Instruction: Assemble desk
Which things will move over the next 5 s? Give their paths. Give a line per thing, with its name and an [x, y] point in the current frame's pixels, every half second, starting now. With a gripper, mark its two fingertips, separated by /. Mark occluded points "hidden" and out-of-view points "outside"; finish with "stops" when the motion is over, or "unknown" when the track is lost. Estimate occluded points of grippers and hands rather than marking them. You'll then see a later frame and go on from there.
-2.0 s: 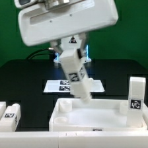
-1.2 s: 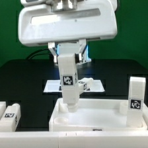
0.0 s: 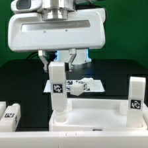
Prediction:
white desk leg with tags: [58, 90] [59, 94] [59, 98] [57, 99] [56, 99] [59, 99] [61, 100] [62, 100] stops
white desk leg with tags: [136, 102] [136, 102] [135, 102] [136, 102] [136, 102] [136, 102] [140, 101] [141, 102] stops
white desk top: [99, 116] [98, 117] [98, 117] [98, 117] [98, 117] [98, 117] [100, 117] [102, 118] stops
gripper: [51, 71]/[64, 71] [51, 77]/[65, 77] [52, 82]/[66, 82] [46, 82]/[74, 82] [47, 82]/[78, 79] [50, 88]/[76, 85] [55, 88]/[68, 88] [58, 87]/[61, 90] [60, 86]/[66, 90] [53, 87]/[77, 89] [48, 85]/[79, 82]

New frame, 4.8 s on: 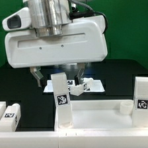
white desk leg with tags: [62, 100] [64, 100] [65, 100] [64, 100] [62, 100] [62, 100] [65, 101] [66, 101] stops
gripper: [45, 85]/[76, 83] [54, 84]/[72, 83] [58, 84]/[69, 85] [59, 84]/[62, 86] [54, 83]/[72, 87] [50, 84]/[76, 85] [51, 84]/[79, 83] [58, 83]/[71, 84] [59, 83]/[63, 86] [63, 83]/[61, 87] [72, 82]/[67, 87]

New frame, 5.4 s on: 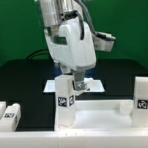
gripper: [68, 82]/[78, 88] [57, 83]/[81, 86] [63, 84]/[73, 86] [66, 84]/[66, 87] [71, 84]/[68, 88] [62, 83]/[74, 88] [51, 88]/[80, 89] [59, 88]/[70, 89] [65, 88]/[66, 91] [64, 88]/[68, 92] [59, 91]/[82, 94]

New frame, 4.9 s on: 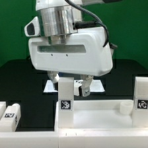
gripper: [61, 90]/[82, 95] [52, 90]/[83, 89] [60, 90]/[74, 90] [63, 89]/[71, 92] [66, 89]/[67, 92] [70, 89]/[65, 93] [62, 87]/[74, 93] [54, 88]/[83, 90] [62, 89]/[74, 91] [69, 88]/[70, 92] [71, 88]/[68, 92]

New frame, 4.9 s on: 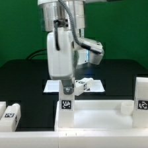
white desk leg with tags: [67, 103] [66, 103] [66, 103] [66, 103] [66, 103] [66, 103] [66, 103] [66, 103] [66, 103] [65, 103] [75, 102]
white desk leg with tags: [142, 103] [142, 103] [142, 103] [142, 103] [142, 103] [142, 103] [142, 103] [142, 103] [142, 102] [140, 101] [133, 93]
white desk top: [103, 119] [103, 119] [103, 119] [103, 119] [103, 119] [103, 119] [103, 119] [103, 119] [102, 118] [100, 117] [93, 112]
gripper: [70, 88]/[69, 92] [71, 89]/[66, 93] [86, 72]/[83, 79] [88, 73]/[85, 80] [99, 74]/[100, 83] [103, 77]/[105, 85] [94, 92]/[94, 101] [100, 102]/[101, 113] [102, 106]/[102, 110] [99, 106]/[100, 107] [82, 100]/[83, 100]

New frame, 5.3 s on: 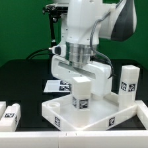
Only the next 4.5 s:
white desk leg with tags: [81, 102] [123, 97] [135, 90] [132, 83] [121, 80] [102, 75] [114, 79] [125, 83] [126, 85] [128, 88]
white desk leg with tags: [129, 88] [117, 79] [103, 72] [83, 68] hidden [50, 68] [59, 75] [67, 81] [66, 85] [66, 87]
white desk top: [89, 110] [96, 107] [99, 103] [92, 100] [83, 97] [82, 97] [92, 103] [102, 109] [102, 114] [103, 117]
gripper: [78, 100]/[79, 100] [70, 100]/[72, 101] [68, 100]/[70, 100] [66, 100]/[68, 100] [70, 100]/[71, 99] [80, 104]/[79, 103] [88, 110]/[88, 109] [95, 116]/[95, 115] [94, 123]/[94, 123] [97, 128]/[97, 127]

